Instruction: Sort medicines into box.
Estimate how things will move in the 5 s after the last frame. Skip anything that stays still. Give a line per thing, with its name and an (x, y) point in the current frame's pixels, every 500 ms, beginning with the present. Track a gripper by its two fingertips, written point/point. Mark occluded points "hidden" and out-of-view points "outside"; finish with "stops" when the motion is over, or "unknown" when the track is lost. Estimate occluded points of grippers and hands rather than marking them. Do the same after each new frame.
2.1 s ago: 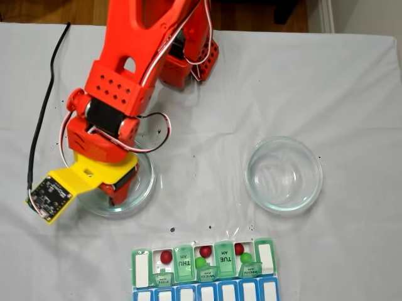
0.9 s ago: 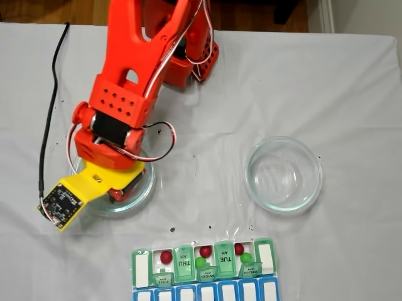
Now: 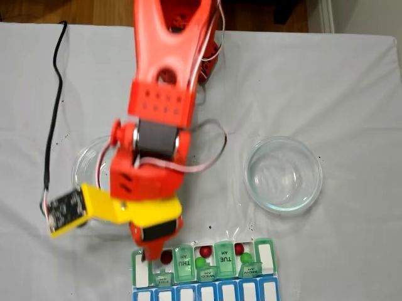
green round pill: hidden (156, 264) (160, 265) hidden (165, 268) stops
green MON AM lid: (251, 269) (251, 269) (251, 269) (251, 269) (251, 269) (251, 269) (251, 269) (251, 269) (250, 268) (248, 261) (246, 258)
gripper: (147, 249)/(149, 256) (154, 257)/(156, 263) (158, 262)/(161, 268) (157, 262)/(165, 280) (148, 259)/(149, 259) (234, 264)/(234, 264) (248, 271)/(248, 271) (255, 278)/(255, 278) (251, 274)/(251, 274) (246, 243)/(246, 243) (242, 241)/(242, 241)

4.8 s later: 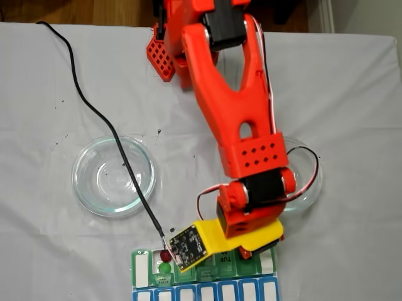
green WED AM lid: (207, 273) (207, 273) (207, 273) (207, 273) (206, 269) (205, 263) stops
gripper: (242, 241)/(242, 241) (240, 249)/(240, 249) (239, 298)/(239, 298) (213, 284)/(213, 284) (200, 268)/(200, 268) (203, 250)/(203, 250) (204, 250)/(204, 250) (207, 243)/(207, 243) (187, 292)/(187, 292) outside (159, 288)/(159, 288)

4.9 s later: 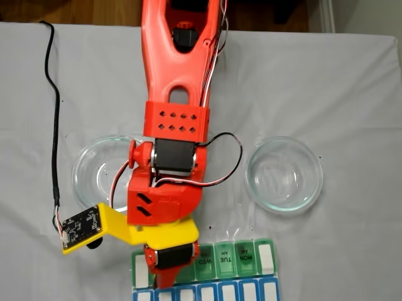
green FRI AM lid: (163, 279) (163, 279) (163, 270) (163, 266) stops
gripper: (161, 287)/(161, 287) (158, 291)/(158, 291) (156, 264)/(156, 264) (159, 256)/(159, 256) (169, 246)/(169, 246) (171, 239)/(171, 239) (171, 232)/(171, 232) (174, 233)/(174, 233) (164, 204)/(164, 204) (185, 138)/(185, 138) (185, 133)/(185, 133)

